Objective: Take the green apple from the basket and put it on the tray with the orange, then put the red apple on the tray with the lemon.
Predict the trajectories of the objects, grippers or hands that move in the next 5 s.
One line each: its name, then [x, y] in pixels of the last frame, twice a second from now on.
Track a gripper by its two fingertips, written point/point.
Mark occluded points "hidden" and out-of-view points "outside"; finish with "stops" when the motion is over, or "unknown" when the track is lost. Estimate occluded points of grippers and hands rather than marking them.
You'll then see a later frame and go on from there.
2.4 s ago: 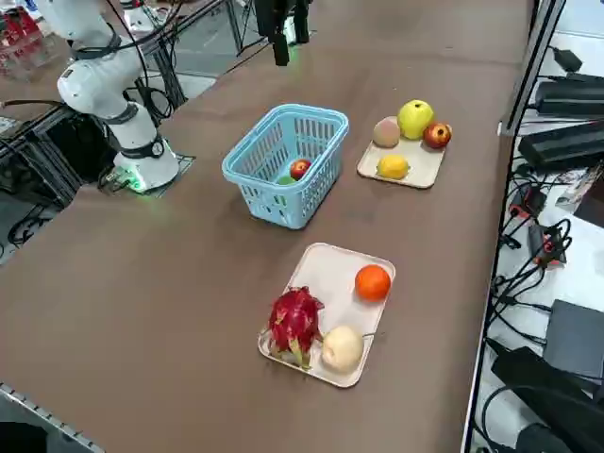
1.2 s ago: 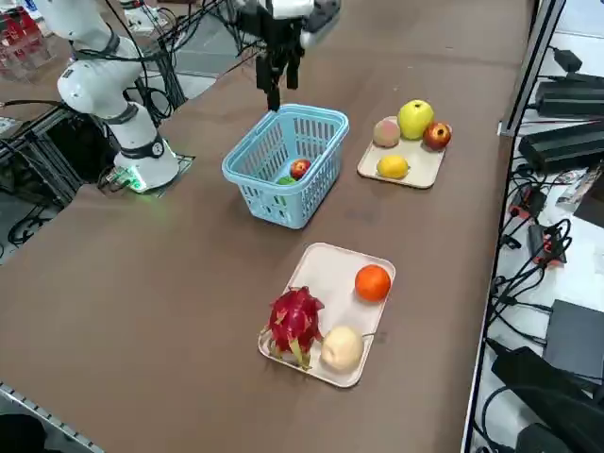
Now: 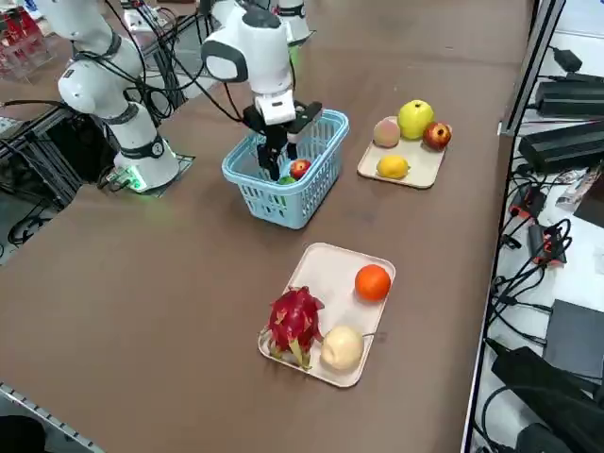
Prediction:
green apple: [286, 189] [286, 189] [286, 189] [286, 189] [286, 183] [285, 161] [284, 139] [304, 180] [317, 230] [318, 268] [318, 269]
gripper: [275, 179]/[293, 159] [282, 189]/[299, 170] [281, 194]/[298, 175] [279, 198]/[295, 180] [281, 199]/[293, 185] [278, 170]/[292, 157] [270, 133]/[287, 119] [297, 184]/[313, 168] [308, 248]/[321, 231] [309, 274]/[322, 255] [315, 275]/[334, 248]

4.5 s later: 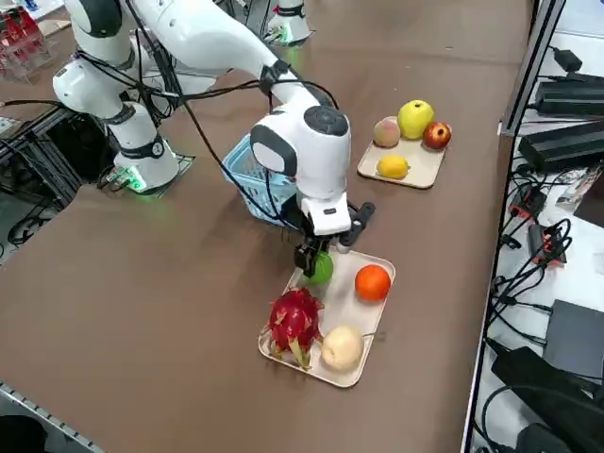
gripper: [309, 274]/[322, 255] [315, 275]/[334, 248] [307, 236]/[328, 210] [286, 152]/[310, 127] [279, 125]/[305, 107] [268, 144]/[288, 125] [275, 160]/[291, 140] [282, 170]/[296, 151] [281, 173]/[302, 155] [282, 175]/[305, 159] [289, 174]/[311, 158]

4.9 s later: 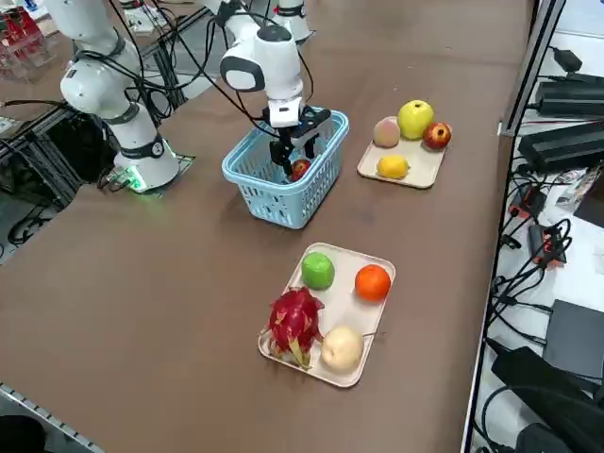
small red apple: [301, 171] [301, 171] [301, 171] [301, 171] [301, 171] [301, 170] [301, 170] [299, 150] [295, 124] [314, 102] [344, 101]
gripper: [288, 174]/[310, 158] [288, 176]/[310, 160] [292, 177]/[314, 161] [292, 178]/[313, 162] [291, 179]/[313, 163] [293, 180]/[312, 165] [293, 179]/[312, 165] [286, 163]/[306, 150] [279, 137]/[301, 123] [298, 102]/[323, 89] [343, 101]/[368, 91]

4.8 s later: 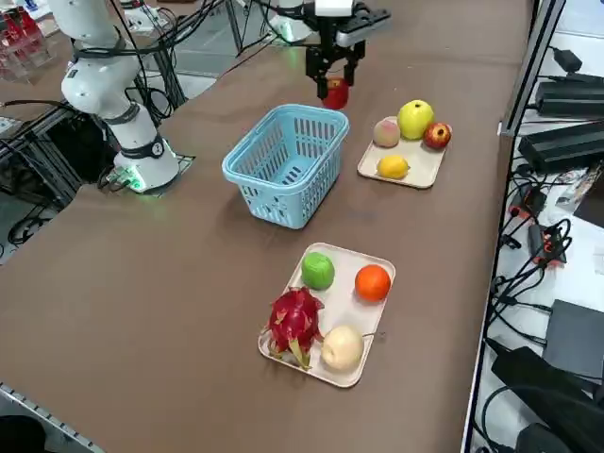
small red apple: [334, 93] [353, 109] [372, 124] [386, 137] [388, 143] [389, 144] [390, 144] [395, 142] [400, 143] [400, 151] [400, 151]
gripper: [321, 98]/[347, 86] [359, 109]/[384, 99] [369, 124]/[392, 114] [376, 144]/[398, 133] [378, 150]/[400, 139] [378, 149]/[402, 137] [379, 149]/[402, 137] [382, 146]/[407, 135] [386, 142]/[413, 131] stops

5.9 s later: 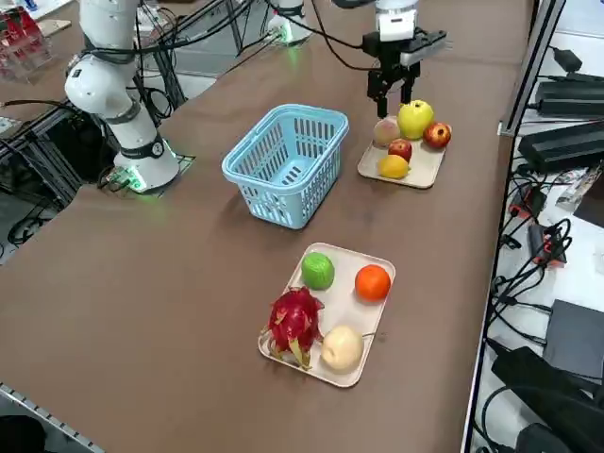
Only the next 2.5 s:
gripper: [381, 117]/[406, 103] [361, 113]/[382, 97] [334, 106]/[347, 86] [316, 83]/[322, 62] [292, 64]/[301, 43] [278, 59]/[291, 39]

